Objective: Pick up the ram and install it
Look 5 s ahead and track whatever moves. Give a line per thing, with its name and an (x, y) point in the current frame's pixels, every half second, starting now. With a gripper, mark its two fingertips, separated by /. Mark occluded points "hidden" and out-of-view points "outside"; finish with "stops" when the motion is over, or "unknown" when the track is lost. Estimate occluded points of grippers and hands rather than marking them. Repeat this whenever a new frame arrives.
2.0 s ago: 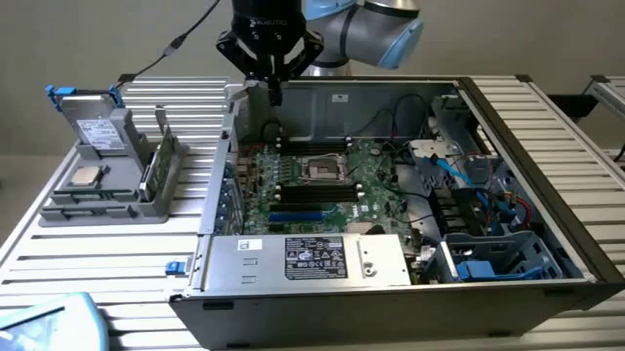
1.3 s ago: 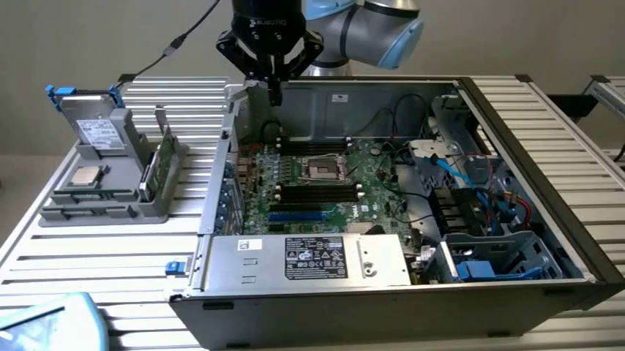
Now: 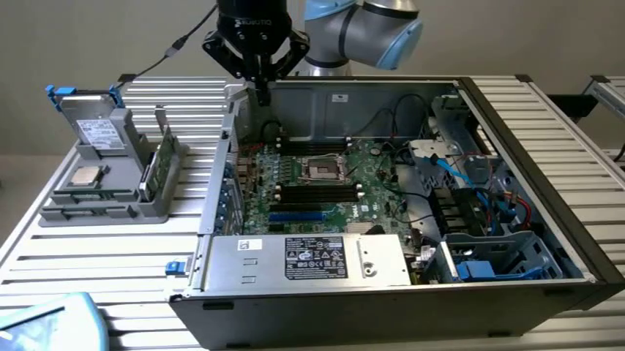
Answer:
gripper: (264, 101)/(264, 101) (248, 101)/(247, 101) (231, 101)/(231, 101) (215, 102)/(214, 102) (198, 103)/(198, 103) (181, 104)/(181, 104) (165, 105)/(165, 105) (148, 106)/(148, 106) (131, 108)/(131, 108) (116, 111)/(116, 111) (104, 114)/(104, 114)

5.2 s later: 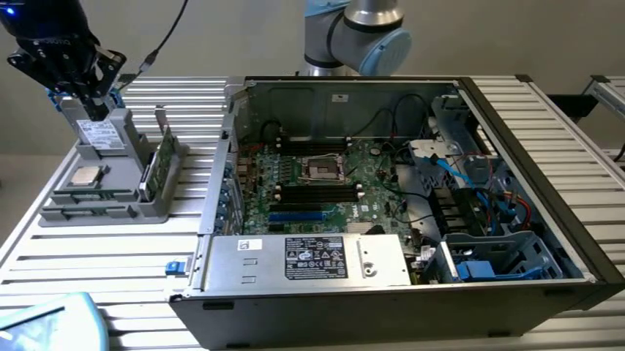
gripper: (100, 115)/(100, 115) (93, 119)/(92, 119) (90, 122)/(90, 122) (87, 125)/(87, 125) (84, 128)/(84, 128) (81, 131)/(81, 131) (78, 134)/(77, 134) (74, 136)/(74, 136) (72, 139)/(72, 139) (70, 143)/(69, 143) (68, 147)/(68, 147)

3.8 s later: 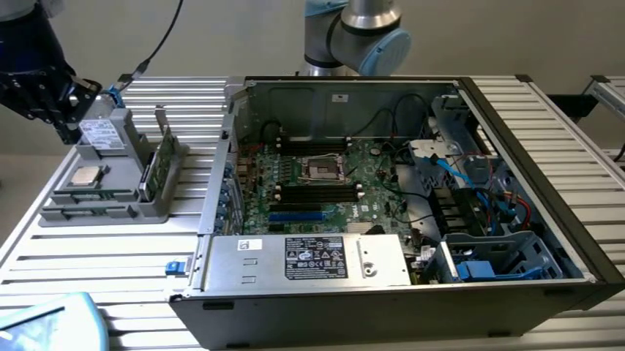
gripper: (73, 138)/(72, 138) (70, 142)/(70, 141) (69, 145)/(68, 145) (67, 149)/(67, 149) (65, 153)/(65, 153) stops

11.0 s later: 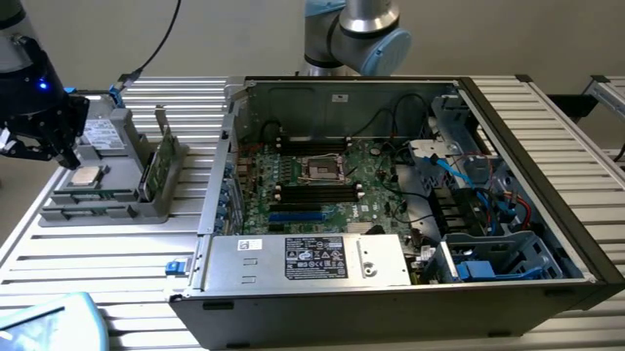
gripper: (70, 164)/(70, 164) (70, 166)/(70, 166) (70, 168)/(70, 168) (71, 171)/(71, 171) (75, 173)/(75, 173) (75, 174)/(75, 175) (76, 175)/(76, 175) (78, 176)/(78, 176) (80, 177)/(79, 178) stops

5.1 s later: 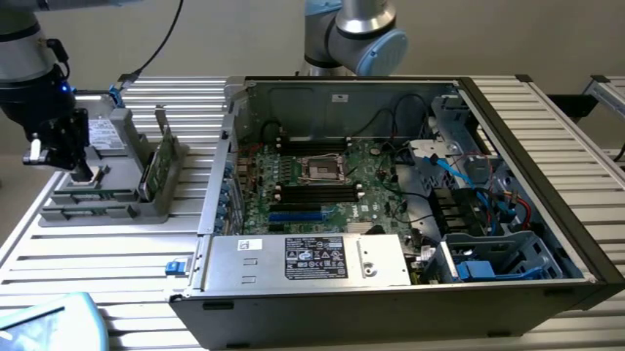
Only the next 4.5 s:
gripper: (83, 178)/(83, 178) (82, 178)/(81, 178) (83, 176)/(80, 180) (83, 173)/(78, 183) (80, 176)/(75, 185) (80, 179)/(75, 189) (82, 183)/(77, 193) (84, 187)/(80, 196) (86, 191)/(82, 200) (88, 194)/(84, 204)

